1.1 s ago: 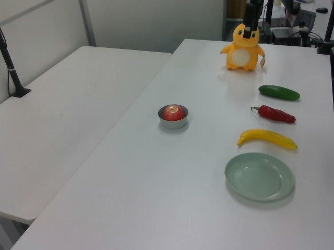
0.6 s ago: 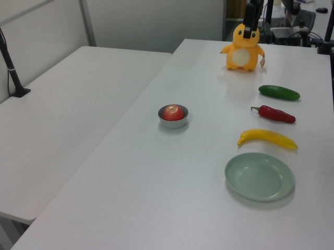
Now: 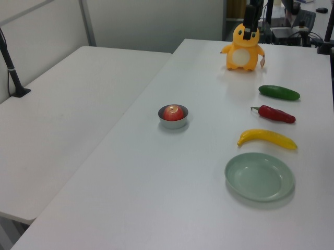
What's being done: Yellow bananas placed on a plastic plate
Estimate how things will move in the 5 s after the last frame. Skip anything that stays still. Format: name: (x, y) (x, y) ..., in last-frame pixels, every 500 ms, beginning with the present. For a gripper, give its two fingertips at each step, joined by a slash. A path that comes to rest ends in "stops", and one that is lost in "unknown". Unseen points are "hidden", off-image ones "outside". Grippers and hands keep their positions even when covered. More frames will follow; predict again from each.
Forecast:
yellow banana: (267, 137) (267, 137) (267, 137) (267, 137) (267, 137) (267, 137) (267, 137) (267, 137) (267, 137) (268, 136) (274, 127)
gripper: (253, 33)/(246, 40) (254, 43)/(249, 51) (259, 57)/(254, 65) (267, 68)/(264, 77) (276, 85)/(274, 95) (275, 100)/(272, 110) (269, 111)/(265, 122) (267, 118)/(265, 130) (265, 124)/(263, 135) (263, 132)/(262, 139) (270, 127)/(269, 131)

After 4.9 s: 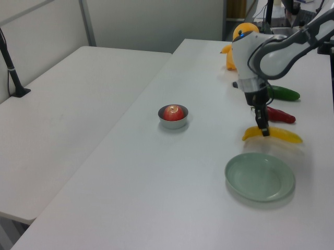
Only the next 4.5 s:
yellow banana: (272, 133) (281, 101) (277, 79) (272, 90) (258, 123) (253, 146) (258, 162) (259, 168) stops
gripper: (267, 131)/(267, 135) (275, 101)/(274, 104) (272, 77)/(272, 79) (265, 89)/(265, 93) (251, 121)/(250, 125) (246, 143)/(246, 148) (251, 158)/(250, 163) (250, 147)/(249, 163) (259, 89)/(256, 102) (266, 34)/(257, 41)

